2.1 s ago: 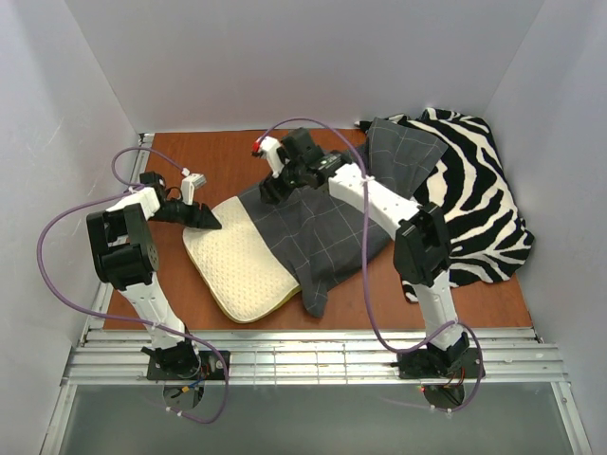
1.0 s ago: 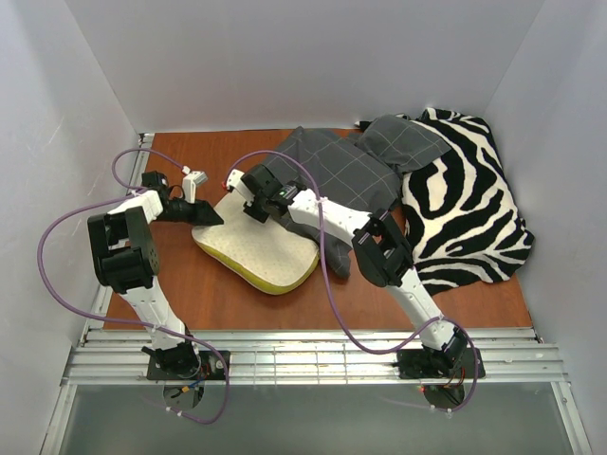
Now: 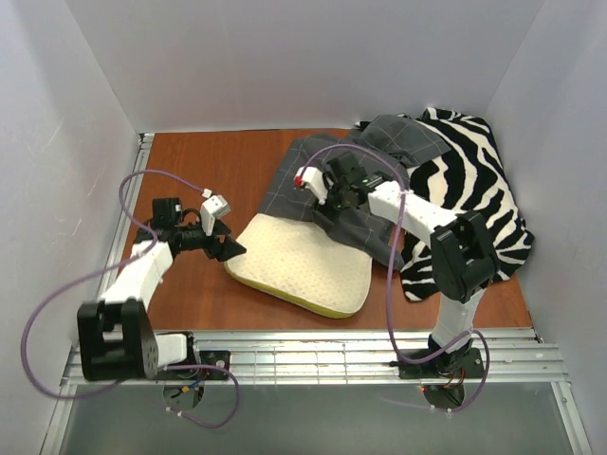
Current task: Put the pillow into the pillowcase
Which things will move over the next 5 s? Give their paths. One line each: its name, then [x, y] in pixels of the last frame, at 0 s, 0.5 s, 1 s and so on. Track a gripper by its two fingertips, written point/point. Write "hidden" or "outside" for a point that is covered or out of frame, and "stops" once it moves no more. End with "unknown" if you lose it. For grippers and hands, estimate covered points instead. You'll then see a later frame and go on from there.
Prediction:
cream pillow with yellow edge: [321, 233] [317, 233] [317, 233] [316, 233] [313, 234] [317, 243] [322, 246] [324, 239] [334, 229] [338, 230] [338, 233]
grey checked pillowcase: [351, 184] [349, 184] [350, 183] [351, 181] [353, 177] [351, 184] [349, 184] [349, 180] [346, 179] [340, 179] [336, 180]
left gripper: [246, 249]/[241, 254] [251, 208]/[259, 245] [262, 197]/[271, 235] [272, 195]/[276, 224] [272, 201]/[266, 211] [276, 214]/[272, 220] [279, 218]/[275, 225] [270, 221]/[267, 227] [267, 230]/[264, 235] [253, 228]/[250, 231] [281, 244]/[281, 275]
right gripper: [315, 216]/[326, 227] [319, 255]/[334, 260] [322, 269]/[338, 273] [320, 278]/[335, 283] [291, 293]/[308, 301] [266, 313]/[279, 318] [239, 283]/[252, 288] [266, 263]/[275, 268] [282, 250]/[291, 256] [313, 228]/[324, 237] [355, 234]/[368, 248]

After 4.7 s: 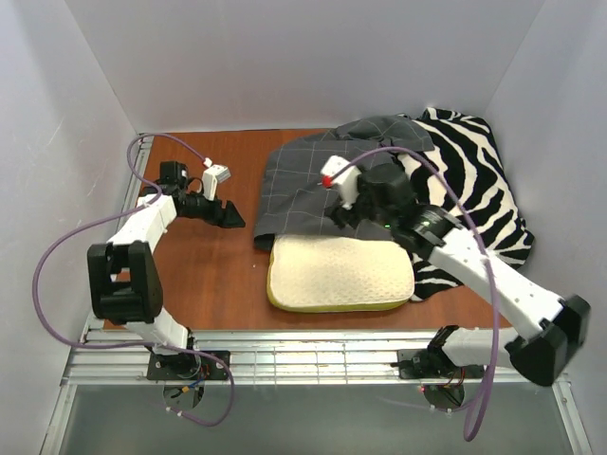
cream pillow with yellow edge: [338, 233] [338, 233] [341, 233] [306, 223] [306, 223] [306, 223] [306, 223] [307, 216] [309, 198] [310, 188] [303, 208]
grey checked pillowcase: [336, 180] [336, 180] [338, 178] [322, 174] [321, 174] [321, 174] [321, 174] [323, 174] [328, 174] [329, 175] [314, 176]
left gripper: [245, 224]/[242, 227] [305, 258]/[307, 307] [275, 231]/[287, 268] [253, 227]/[250, 239] [215, 213]/[214, 222] [221, 219]/[220, 225] [228, 221]/[226, 227] [231, 216]/[228, 223] [227, 195]/[225, 200] [224, 180]/[223, 184] [228, 188]/[226, 191]
right gripper: [330, 216]/[341, 227] [372, 246]/[386, 262] [397, 241]/[412, 257] [352, 233]/[366, 246] [376, 263]/[386, 278] [365, 247]/[375, 262] [364, 242]/[371, 255] [372, 232]/[378, 242] [393, 206]/[396, 214] [406, 189]/[408, 195] [390, 205]/[392, 210]

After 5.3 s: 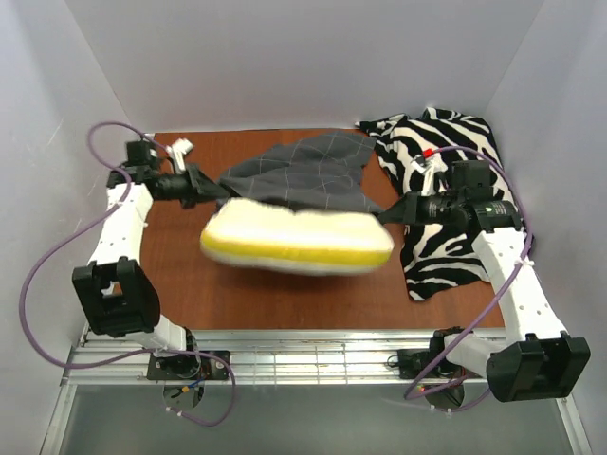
cream pillow with yellow edge: [299, 220] [297, 185] [299, 128] [297, 119] [294, 122] [277, 134] [238, 159] [216, 182] [233, 186] [231, 184] [267, 175]
grey checked pillowcase: [305, 176] [299, 184] [295, 157] [292, 158] [290, 168] [281, 173] [262, 168] [254, 161] [267, 163] [267, 161] [285, 161]
left gripper: [230, 192]/[229, 196] [217, 173]/[216, 177] [189, 106]/[189, 111] [187, 93]/[186, 99] [190, 96]/[189, 102] [198, 94]/[197, 100] [213, 86]/[213, 92] [233, 79]/[233, 84] [249, 80]/[249, 85] [256, 83]/[255, 89] [241, 86]/[240, 92]
right gripper: [380, 215]/[382, 219] [389, 187]/[390, 191] [418, 125]/[418, 130] [420, 112]/[421, 118] [416, 114]/[417, 119] [397, 131]/[399, 136] [355, 169]/[359, 175] [300, 199]/[307, 207] [252, 169]/[255, 178] [261, 166]/[265, 176] [294, 125]/[300, 134]

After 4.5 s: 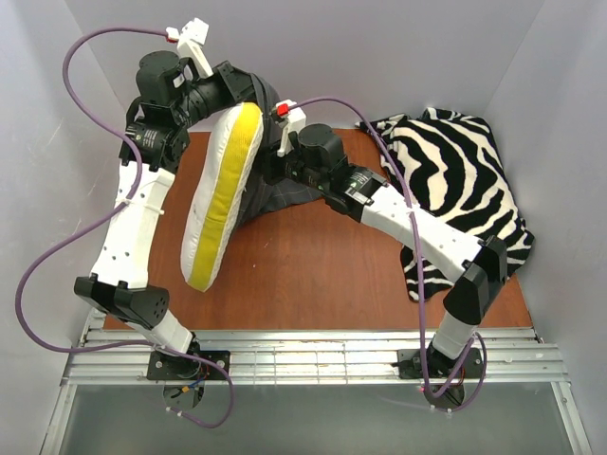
cream pillow with yellow edge: [231, 184] [267, 175] [302, 167] [231, 190] [267, 166] [247, 203] [238, 222] [241, 214] [252, 204] [267, 191] [268, 190]
grey checked pillowcase: [267, 161] [285, 161] [302, 161] [275, 167] [303, 148] [285, 185] [270, 199] [266, 190] [272, 179] [283, 162] [285, 160]
left gripper: [256, 83]/[255, 89] [241, 86]/[240, 92] [226, 89]/[226, 95] [228, 89]/[228, 95] [258, 46]/[257, 52] [224, 137]/[222, 142] [207, 233]/[203, 240] [228, 283]/[222, 299] [260, 249]/[257, 268] [279, 205]/[279, 213] [285, 195]/[286, 203]
right gripper: [261, 166]/[265, 176] [294, 125]/[300, 134] [327, 84]/[336, 92] [341, 86]/[331, 100] [362, 139]/[342, 157] [346, 193]/[339, 208] [337, 201]/[338, 214] [331, 203]/[334, 212] [322, 245]/[327, 250] [313, 227]/[318, 234] [304, 204]/[308, 213]

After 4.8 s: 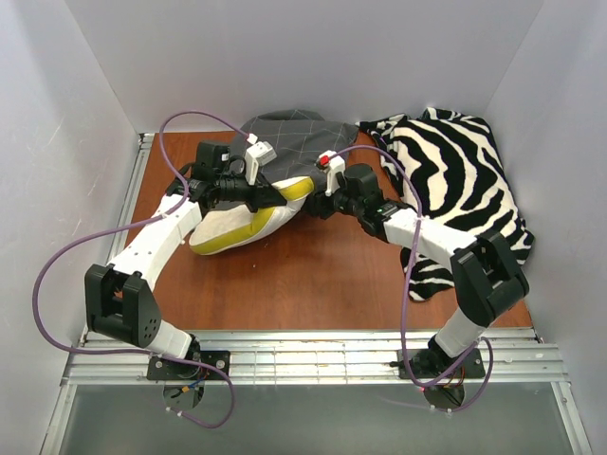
cream pillow with yellow edge: [267, 190] [269, 191] [271, 193] [273, 195] [289, 217] [288, 223] [291, 228] [300, 226] [309, 222] [319, 218] [321, 214]
grey checked pillowcase: [285, 159] [286, 161] [287, 163] [288, 165] [306, 192] [306, 200] [305, 201] [315, 205] [326, 209] [338, 214] [339, 212]
left gripper: [285, 196]/[285, 204] [285, 193]/[286, 201] [286, 191]/[287, 198] [287, 188]/[288, 195] [296, 216]/[294, 224] [282, 222]/[278, 229] [266, 271]/[261, 286] [252, 263]/[246, 278] [238, 242]/[232, 252] [224, 220]/[217, 226] [231, 220]/[226, 225]
right gripper: [305, 202]/[309, 211] [303, 206]/[306, 215] [300, 211]/[303, 218] [297, 215]/[300, 221] [307, 255]/[311, 260] [316, 267]/[319, 272] [315, 270]/[318, 275] [302, 262]/[308, 268] [287, 252]/[297, 258] [271, 243]/[285, 247] [273, 234]/[288, 241]

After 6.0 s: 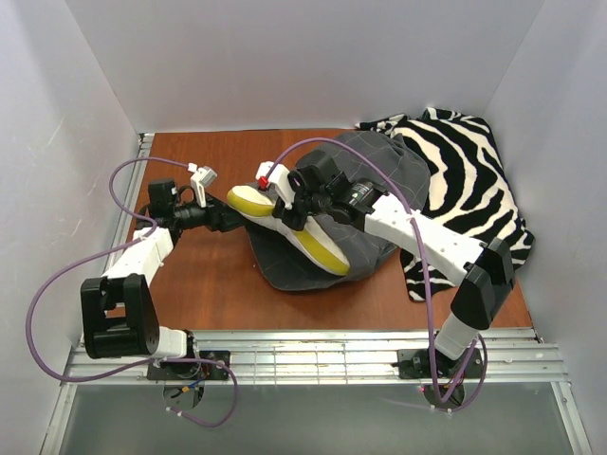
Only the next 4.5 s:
cream pillow with yellow edge: [324, 207] [330, 209] [327, 220] [321, 205] [314, 186] [305, 191] [320, 197] [316, 198] [318, 204] [322, 209]
grey checked pillowcase: [341, 207] [344, 209] [345, 207] [333, 190] [314, 177] [305, 182] [318, 185] [314, 191] [316, 205] [319, 207]
left gripper: [246, 219]/[243, 224] [251, 217]/[249, 222] [253, 211]/[251, 216] [241, 207]/[240, 212] [228, 212]/[227, 216] [230, 212]/[228, 217] [240, 188]/[238, 194] [246, 228]/[244, 233] [229, 176]/[228, 181] [266, 201]/[263, 208]
right gripper: [278, 216]/[294, 228] [287, 219]/[305, 232] [275, 244]/[291, 255] [270, 239]/[282, 249] [276, 227]/[285, 235] [280, 239]/[289, 246] [301, 230]/[311, 240] [302, 256]/[312, 266] [313, 267]/[325, 274] [315, 269]/[327, 277]

